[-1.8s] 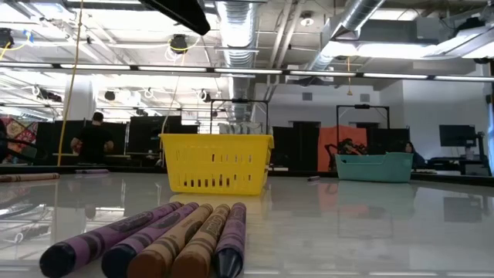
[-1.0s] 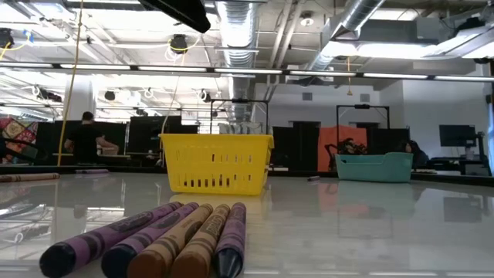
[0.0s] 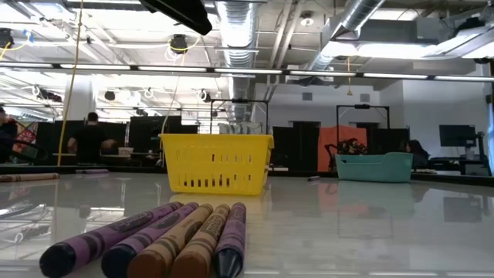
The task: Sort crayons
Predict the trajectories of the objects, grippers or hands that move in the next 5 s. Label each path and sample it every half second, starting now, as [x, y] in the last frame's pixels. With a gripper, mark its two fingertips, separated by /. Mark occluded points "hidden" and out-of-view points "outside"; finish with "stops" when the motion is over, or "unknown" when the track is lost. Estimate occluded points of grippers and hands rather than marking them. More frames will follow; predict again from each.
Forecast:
purple crayon: hidden hidden hidden hidden [215, 61] [198, 96] hidden hidden hidden hidden hidden
left gripper: [204, 34]/[210, 29] [204, 34]/[210, 29] [197, 39]/[203, 35] [115, 49]/[123, 45] [32, 25]/[42, 21] [11, 7]/[19, 5] outside [0, 8]/[42, 14] [9, 67]/[91, 76] [54, 141]/[130, 143] [70, 191]/[148, 183]
right gripper: outside outside outside outside [205, 46]/[212, 51] [197, 93]/[206, 98] [214, 108]/[228, 113] [247, 63]/[274, 66] outside outside outside

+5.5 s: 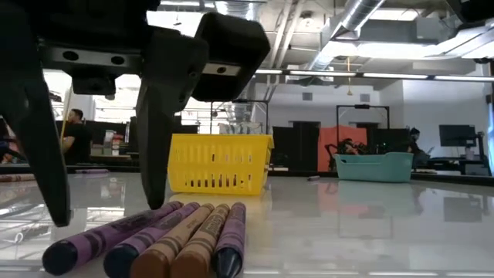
purple crayon: [109, 237] [85, 234] [75, 235] [51, 222] [194, 69] [217, 93] [212, 107] hidden hidden hidden hidden
left gripper: [62, 225]/[156, 208] [15, 258]/[131, 239] [23, 254]/[119, 239] [29, 229]/[69, 227] [199, 74]/[211, 71] [222, 100]/[231, 98] [215, 116]/[224, 114] [215, 125]/[222, 124] [215, 136]/[221, 136] [217, 147]/[223, 147] [215, 152]/[228, 152]

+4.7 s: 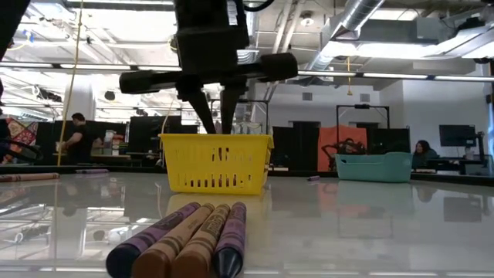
purple crayon: [313, 178] [313, 178] [313, 178] [313, 178] [313, 178] [313, 178] [313, 178] [313, 178] [313, 178] [310, 178] [302, 168]
left gripper: [218, 152]/[225, 152] [212, 151]/[230, 151] [230, 101]/[251, 99] outside outside outside outside [81, 43]/[88, 38] [86, 40]/[93, 35] [96, 40]/[102, 34] [99, 43]/[104, 36]
right gripper: outside outside outside outside outside [360, 25]/[381, 23] [333, 66]/[348, 66] [309, 118]/[318, 119] [306, 162]/[314, 163] [305, 178]/[315, 178] [297, 168]/[307, 169]

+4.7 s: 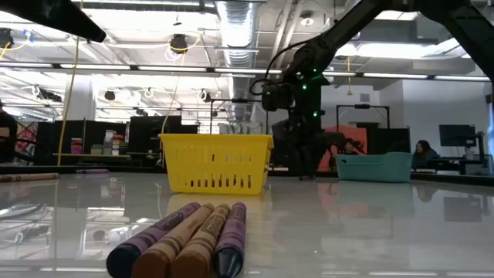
purple crayon: [307, 178] [299, 162] [291, 145] [283, 128] [247, 90] [225, 125] [228, 138] hidden hidden hidden hidden
left gripper: [100, 42]/[106, 35] [98, 44]/[103, 38] [95, 46]/[101, 40] [92, 49]/[98, 43] [71, 64]/[77, 58] [67, 65]/[75, 59] [65, 68]/[72, 62] [61, 87]/[68, 83] [58, 107]/[64, 105] [45, 148]/[55, 147] [40, 165]/[52, 165]
right gripper: [302, 178]/[312, 178] [295, 161]/[303, 162] [287, 144]/[294, 146] [280, 127]/[286, 130] [247, 91]/[252, 95] [224, 127]/[231, 131] [231, 131]/[239, 134] [258, 88]/[268, 88] [285, 44]/[298, 42] [334, 22]/[356, 15] [348, 16]/[372, 8]

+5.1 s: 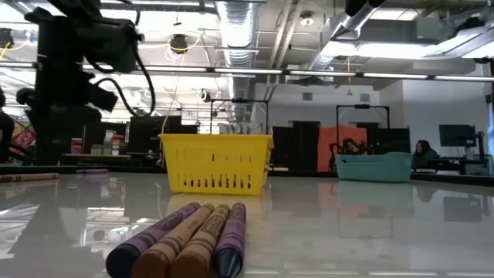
brown crayon: [32, 177] [32, 177] [32, 177] [29, 173] [60, 168] [91, 158] [172, 50] hidden hidden hidden hidden
brown crayon: [8, 178] [8, 178] [8, 178] [11, 178] [37, 178] [35, 181] [34, 184] [34, 186] stops
purple crayon: hidden hidden hidden hidden [25, 175] [32, 176] [38, 177] [44, 177] [50, 177] [55, 177] [56, 177]
left gripper: [40, 167]/[52, 167] [46, 172]/[56, 172] [53, 177]/[60, 177] [56, 178]/[62, 177] [89, 173]/[95, 171] [120, 158]/[126, 157] [167, 57]/[180, 51] outside outside outside outside

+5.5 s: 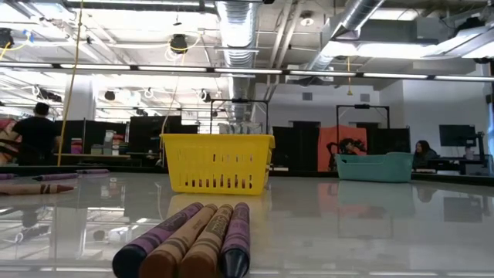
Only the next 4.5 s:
brown crayon: hidden hidden [285, 29] [353, 86] hidden hidden hidden hidden hidden hidden
left gripper: outside outside outside [168, 22]/[178, 25] [154, 24]/[163, 27] [140, 26]/[149, 29] [124, 28]/[134, 31] [85, 48]/[99, 53] [0, 140]/[13, 141] [0, 175]/[20, 175]
right gripper: outside outside [277, 34]/[283, 39] [347, 90]/[352, 93] [356, 114]/[362, 117] [364, 139]/[371, 141] [369, 149]/[377, 150] [362, 93]/[372, 98] [370, 31]/[382, 39] outside

